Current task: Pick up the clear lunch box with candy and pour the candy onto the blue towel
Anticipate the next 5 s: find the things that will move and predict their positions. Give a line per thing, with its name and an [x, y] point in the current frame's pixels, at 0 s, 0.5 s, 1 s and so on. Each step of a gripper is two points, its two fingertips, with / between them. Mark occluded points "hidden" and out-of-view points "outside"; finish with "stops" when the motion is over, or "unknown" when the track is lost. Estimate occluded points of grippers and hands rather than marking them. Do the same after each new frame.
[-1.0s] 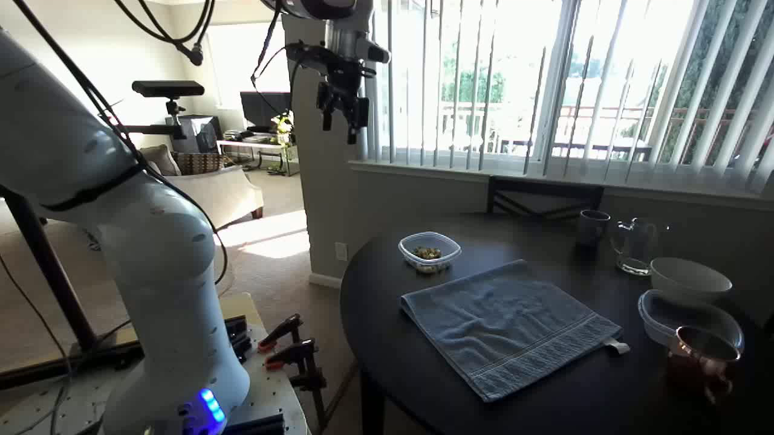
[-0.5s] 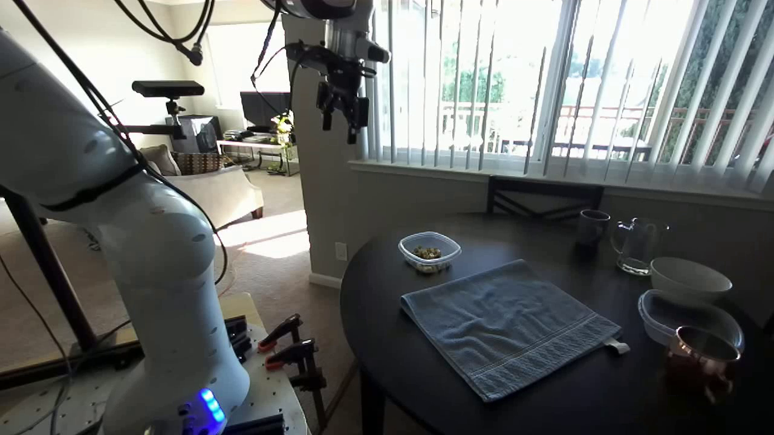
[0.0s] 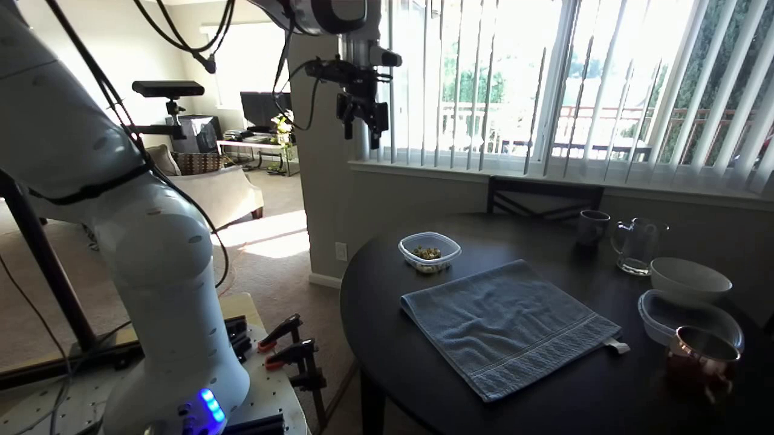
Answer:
clear plastic lunch box: [429, 253] [429, 253] [429, 253] [429, 253] [429, 253] [429, 253] [431, 251] [434, 245] [450, 220] [464, 210] [489, 226]
gold-wrapped candy pieces: [428, 257] [428, 257] [428, 257] [428, 257] [428, 257] [428, 257] [430, 257] [433, 252] [450, 226] [462, 217] [485, 240]
gripper: [374, 149]/[351, 141] [430, 204]/[407, 197] [444, 231]/[426, 217] [454, 248]/[438, 236] [458, 261]/[442, 248] [453, 267]/[441, 258] [448, 262]/[444, 259] [445, 254]/[444, 253] [460, 216]/[458, 215] [473, 203]/[472, 202] [498, 207]/[496, 208]

